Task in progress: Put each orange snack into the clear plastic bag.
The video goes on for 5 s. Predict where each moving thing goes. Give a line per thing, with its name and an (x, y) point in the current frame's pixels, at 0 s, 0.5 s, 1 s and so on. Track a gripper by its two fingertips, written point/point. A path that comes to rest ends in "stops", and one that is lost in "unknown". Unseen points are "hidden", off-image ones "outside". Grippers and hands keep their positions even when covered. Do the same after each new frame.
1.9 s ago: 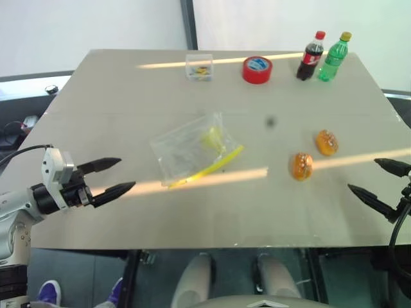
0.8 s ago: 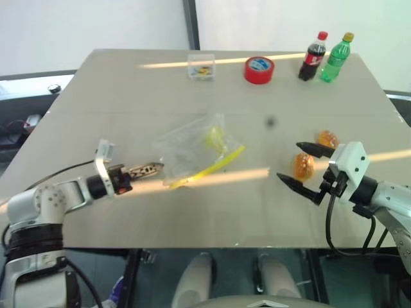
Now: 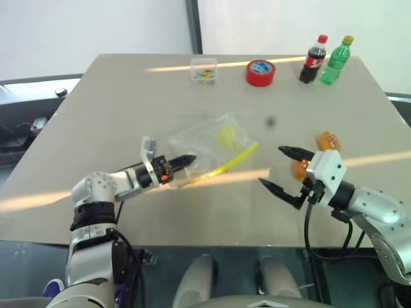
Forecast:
clear plastic zip bag: (212, 148) (217, 138) (221, 131) (224, 126) (227, 121) (226, 119) (225, 120) (225, 119) (225, 117) (230, 118) (234, 119)
orange bread roll: (329, 144) (327, 143) (325, 142) (325, 141) (324, 141) stops
left gripper: (196, 157)/(195, 158) (204, 141)/(203, 143) (209, 129)/(210, 133) (207, 124)/(214, 139) (206, 118)/(218, 144) (217, 117)/(228, 144) (223, 122)/(230, 141) (216, 128)/(218, 133) (212, 127)/(212, 129) (212, 125)/(213, 127) (213, 124)/(213, 126)
right gripper: (278, 148)/(258, 178) (262, 133)/(249, 162) (252, 122)/(244, 148) (253, 117)/(248, 132) (254, 112)/(252, 117) (249, 110)/(247, 113) (247, 109)/(245, 112) (246, 112)/(245, 115) (250, 110)/(244, 123) (245, 115)/(241, 122) (240, 119)/(238, 120)

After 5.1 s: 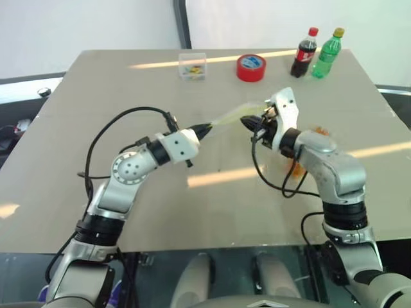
clear plastic zip bag: (234, 117) (228, 122) (221, 127) (213, 130) (209, 123) (213, 116) (212, 117) (215, 122) (217, 131) (217, 140) (235, 147)
orange bread roll: (297, 164) (296, 164) (296, 163) (297, 163) hidden (298, 165) (297, 160) (292, 153) (253, 141) (230, 146) (242, 150)
left gripper: (212, 124)/(212, 126) (211, 130)/(211, 133) (210, 137)/(210, 140) (209, 144)/(209, 146) (197, 133)/(198, 135) (200, 127)/(201, 129) (200, 129)/(201, 131) (201, 134)/(202, 137) (201, 142)/(202, 145) (202, 150)/(202, 152) (209, 142)/(209, 145)
right gripper: (241, 117)/(240, 119) (236, 122)/(235, 124) (231, 127)/(230, 129) (223, 121)/(220, 130) (234, 114)/(224, 137) (280, 132)/(258, 141) (301, 148)/(286, 160) (296, 148)/(285, 160) (260, 136)/(249, 149) (242, 136)/(230, 154) (251, 137)/(236, 156)

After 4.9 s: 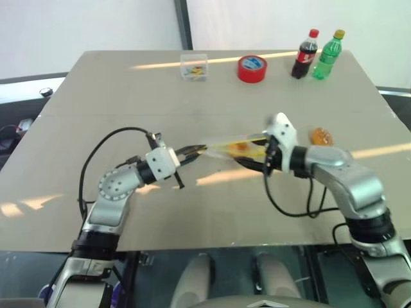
clear plastic zip bag: (232, 148) (247, 142) (226, 111) (225, 121) (225, 124) (225, 123) (225, 123) (223, 124) (222, 129) (218, 135) (215, 139)
orange bread roll: (238, 149) (256, 154) (231, 120) (229, 124) (227, 126) (226, 126) (227, 126) (225, 122) (225, 126) (224, 133) (219, 138)
orange bread roll: (322, 140) (320, 139) (321, 139) (322, 140) (323, 140) (324, 139) (274, 132) (246, 128) (243, 129) (238, 134) (226, 142)
left gripper: (206, 146)/(207, 149) (219, 128)/(220, 131) (208, 103)/(209, 105) (209, 124)/(210, 126) (208, 127)/(209, 130) (204, 123)/(205, 125) (203, 122)/(204, 124) (210, 139)/(210, 141) (213, 147)/(214, 150) (215, 150)/(215, 152) (214, 150)/(215, 153)
right gripper: (247, 139)/(233, 158) (265, 129)/(248, 146) (237, 91)/(220, 112) (253, 127)/(242, 150) (317, 133)/(300, 139) (329, 131)/(317, 139) (278, 130)/(268, 138) (249, 126)/(241, 136) (246, 126)/(237, 135) (241, 128)/(232, 140) (229, 134)/(221, 152)

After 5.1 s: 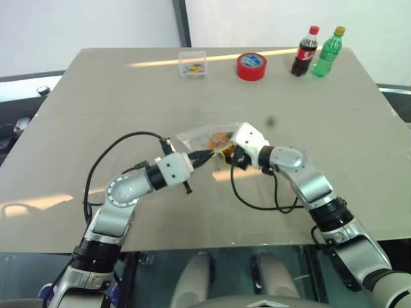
clear plastic zip bag: (214, 140) (223, 134) (226, 132) (229, 117) (234, 98) (237, 126) (240, 142) stops
orange bread roll: (218, 139) (222, 141) (222, 139) (227, 125) (234, 108) (239, 127) (243, 139) stops
orange bread roll: (223, 143) (225, 137) (225, 134) (231, 121) (238, 105) (242, 130) (243, 145) stops
left gripper: (214, 150)/(215, 153) (202, 131)/(204, 133) (198, 126)/(200, 129) (198, 104)/(200, 107) (199, 74)/(201, 77) (211, 120)/(212, 124) (219, 147)/(218, 151) stops
right gripper: (227, 135)/(219, 154) (265, 130)/(254, 151) (259, 118)/(249, 139) (266, 97)/(261, 112) (277, 74)/(275, 78) (271, 118)/(266, 133) (236, 137)/(232, 160) (223, 138)/(222, 152) (220, 140)/(218, 150) (220, 142)/(219, 151) (219, 144)/(220, 148)

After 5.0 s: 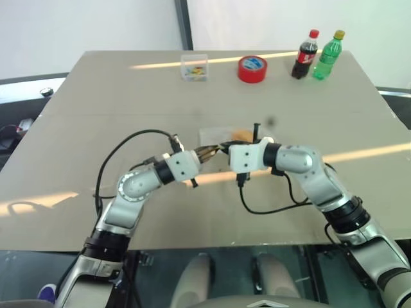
orange bread roll: (242, 139) (242, 139) (243, 139) (239, 138) (235, 138) stops
orange bread roll: (242, 145) (242, 145) (242, 146) (238, 146) (232, 146) stops
left gripper: (218, 146)/(218, 149) (219, 146)/(220, 149) (220, 146)/(220, 149) (215, 140)/(215, 143) (208, 134)/(209, 137) (209, 136)/(210, 138) stops
right gripper: (219, 144)/(220, 148) (222, 144)/(222, 148) (234, 143)/(234, 148) (259, 140)/(258, 147) (252, 134)/(248, 148) (228, 129)/(225, 143) (224, 131)/(222, 141) (222, 133)/(221, 142) (224, 127)/(220, 152) (224, 132)/(221, 146) (223, 136)/(223, 141)

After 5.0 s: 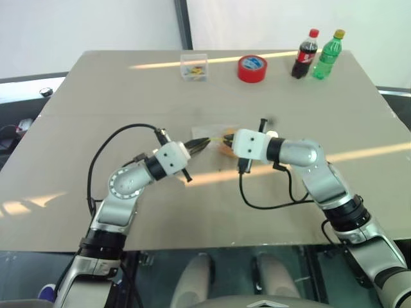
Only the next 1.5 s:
clear plastic zip bag: (231, 140) (232, 138) (237, 130) (243, 117)
orange bread roll: (233, 139) (235, 138) (236, 133) (242, 122)
orange bread roll: (231, 147) (232, 145) (234, 137) (242, 124)
left gripper: (209, 138)/(211, 141) (209, 132)/(211, 134) (209, 119)/(211, 123) (213, 107)/(214, 109)
right gripper: (223, 136)/(223, 141) (252, 134)/(251, 138) (273, 119)/(272, 122) (286, 109)/(285, 112)

